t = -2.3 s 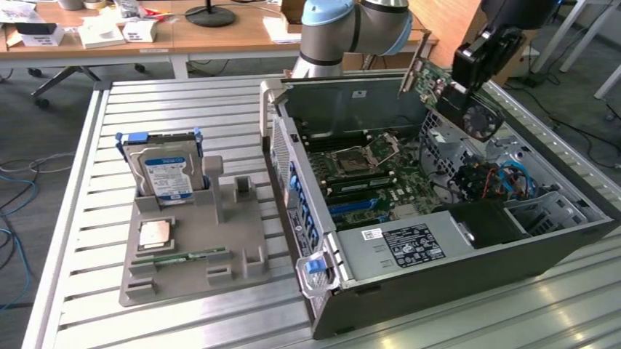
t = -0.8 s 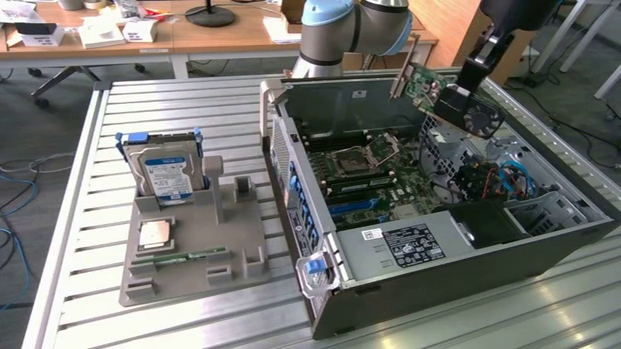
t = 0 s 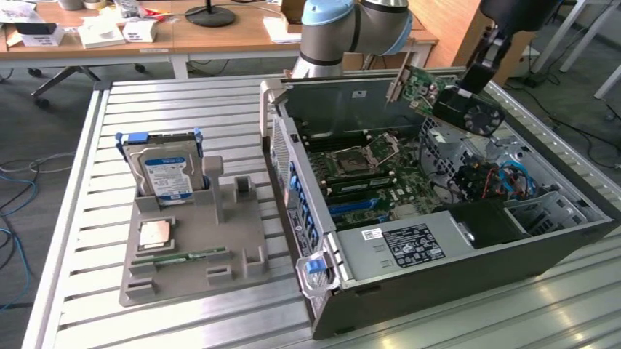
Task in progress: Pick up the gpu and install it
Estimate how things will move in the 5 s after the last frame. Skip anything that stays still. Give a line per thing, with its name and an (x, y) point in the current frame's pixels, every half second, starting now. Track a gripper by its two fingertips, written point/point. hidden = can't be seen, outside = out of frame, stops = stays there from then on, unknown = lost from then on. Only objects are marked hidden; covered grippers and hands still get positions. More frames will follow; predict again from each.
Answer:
graphics card: (446, 100) (445, 101) (443, 102) (442, 103) (442, 104) (441, 105) (440, 106) (440, 107) stops

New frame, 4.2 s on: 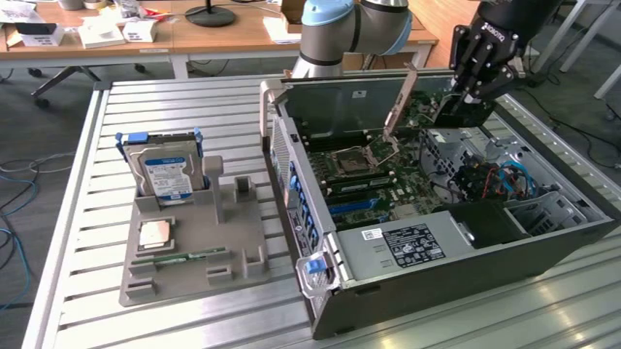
graphics card: (440, 109) (438, 110) (436, 111) (434, 111) (433, 112) (431, 113) (429, 114) (422, 115) (416, 116) (410, 116) (409, 117)
black two-finger gripper: (462, 113)/(459, 108) (460, 114)/(457, 108) (458, 115)/(456, 109) (457, 116)/(454, 110) (455, 116)/(452, 111) (453, 117)/(450, 111) (451, 118)/(448, 112) (445, 119)/(442, 113) (438, 120)/(435, 114) (433, 120)/(430, 115) (432, 121)/(429, 115)

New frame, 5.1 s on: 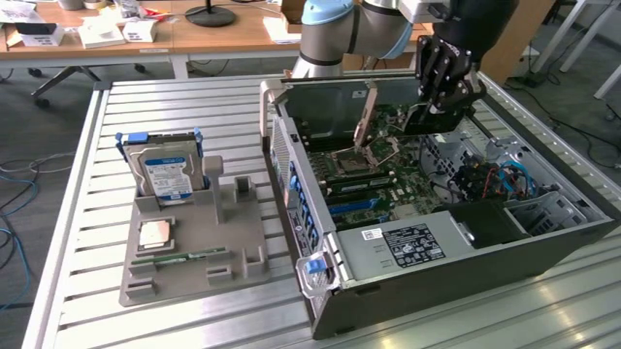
graphics card: (408, 118) (407, 124) (405, 129) (403, 132) (401, 137) (399, 141) (397, 145) (395, 149) (393, 153) (392, 155) (385, 156)
black two-finger gripper: (431, 122)/(428, 116) (428, 127)/(425, 121) (426, 132)/(423, 126) (424, 136)/(421, 130) (422, 141)/(419, 135) (420, 145)/(417, 140) (417, 150)/(414, 144) (415, 154)/(412, 148) (413, 158)/(410, 152) (411, 160)/(408, 154) (405, 161)/(402, 155)

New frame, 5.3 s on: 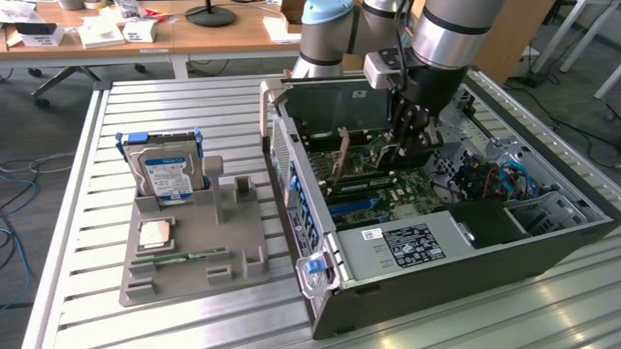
graphics card: (380, 156) (379, 158) (377, 160) (375, 162) (374, 165) (373, 167) (372, 169) (371, 171) (369, 174) stops
black two-finger gripper: (401, 161)/(398, 155) (399, 164)/(396, 158) (397, 166)/(394, 161) (395, 169)/(392, 163) (394, 171)/(391, 165) (393, 173)/(390, 167) (392, 175)/(389, 169) (390, 177)/(387, 171) (387, 179)/(384, 174) stops

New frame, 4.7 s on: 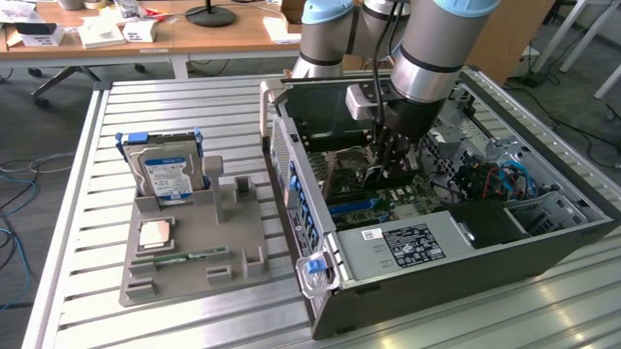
graphics card: (368, 175) (367, 177) (366, 178) (364, 178) (362, 178) (362, 179) (361, 180) stops
black two-finger gripper: (386, 181)/(383, 175) (386, 182)/(383, 177) (384, 184)/(381, 178) (382, 184)/(379, 179) (380, 185)/(377, 179) (380, 186)/(377, 180) (379, 187)/(376, 181) stops

